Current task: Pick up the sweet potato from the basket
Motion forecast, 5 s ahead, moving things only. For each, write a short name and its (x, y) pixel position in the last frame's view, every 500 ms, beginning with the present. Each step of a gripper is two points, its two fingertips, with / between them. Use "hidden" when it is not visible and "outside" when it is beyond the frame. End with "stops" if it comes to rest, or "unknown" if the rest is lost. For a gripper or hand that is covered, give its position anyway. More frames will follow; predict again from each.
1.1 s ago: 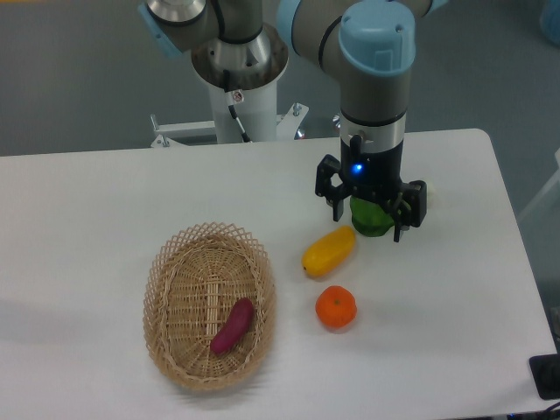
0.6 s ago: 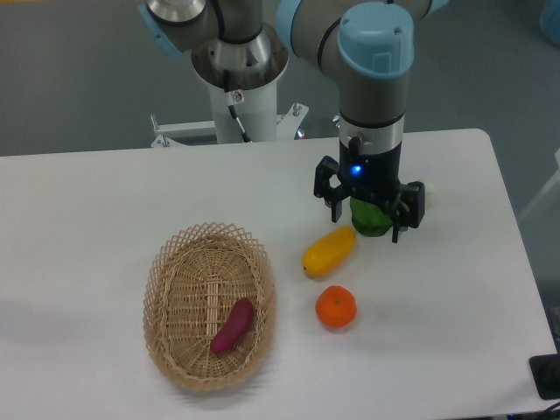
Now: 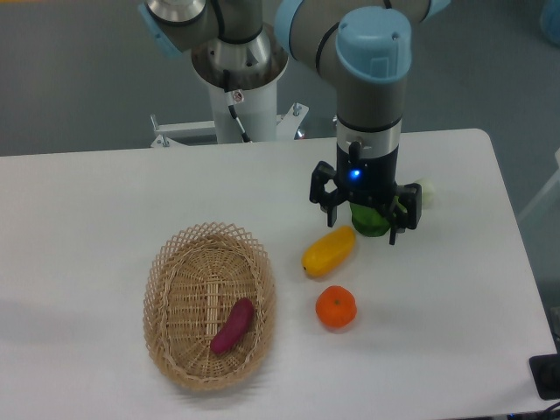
purple sweet potato: (233, 326) (233, 326) (233, 326) (233, 326) (233, 326) (233, 326) (233, 326) (238, 323) (245, 319) (288, 297) (375, 245)
gripper: (391, 237)/(334, 223) (354, 263)/(299, 249) (291, 288)/(242, 273) (253, 318)/(210, 298) (252, 330)/(210, 310) (256, 332)/(214, 312) (256, 333)/(215, 314) (245, 330)/(225, 321) (243, 328)/(226, 320) (303, 301)/(284, 293) (398, 240)/(379, 230)

